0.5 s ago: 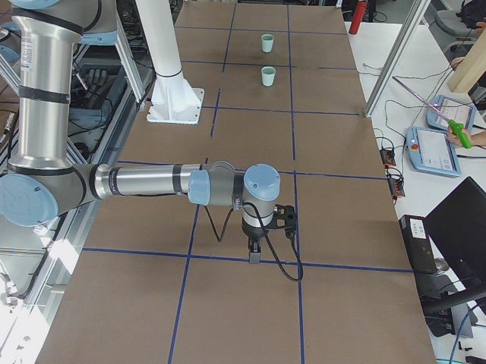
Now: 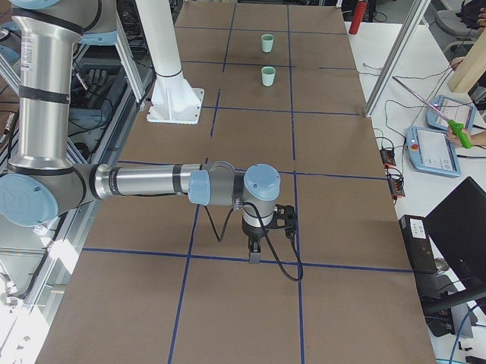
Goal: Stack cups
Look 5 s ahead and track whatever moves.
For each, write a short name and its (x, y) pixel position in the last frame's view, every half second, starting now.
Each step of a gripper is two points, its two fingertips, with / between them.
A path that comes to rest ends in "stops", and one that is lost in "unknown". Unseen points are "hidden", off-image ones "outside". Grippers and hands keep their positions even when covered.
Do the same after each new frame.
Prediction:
mint green cup: (267, 43) (267, 43) (267, 43) (267, 43) (267, 43) (267, 43) (267, 42) (268, 40) (271, 35) (273, 31) (273, 39)

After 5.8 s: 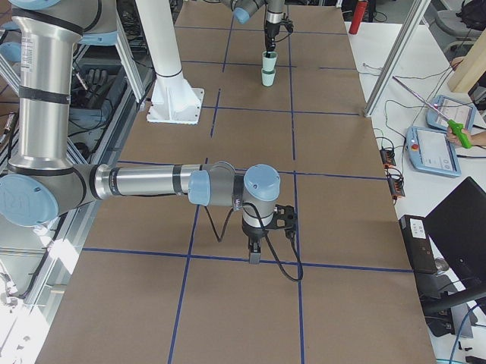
mint green cup: (270, 61) (270, 63) (269, 67) (268, 74) stops
right gripper: (269, 57)/(269, 55) (269, 59)/(269, 56) (270, 59)/(270, 56) (275, 52)/(275, 48) (286, 32)/(286, 28) (292, 14)/(292, 11) outside outside outside outside outside

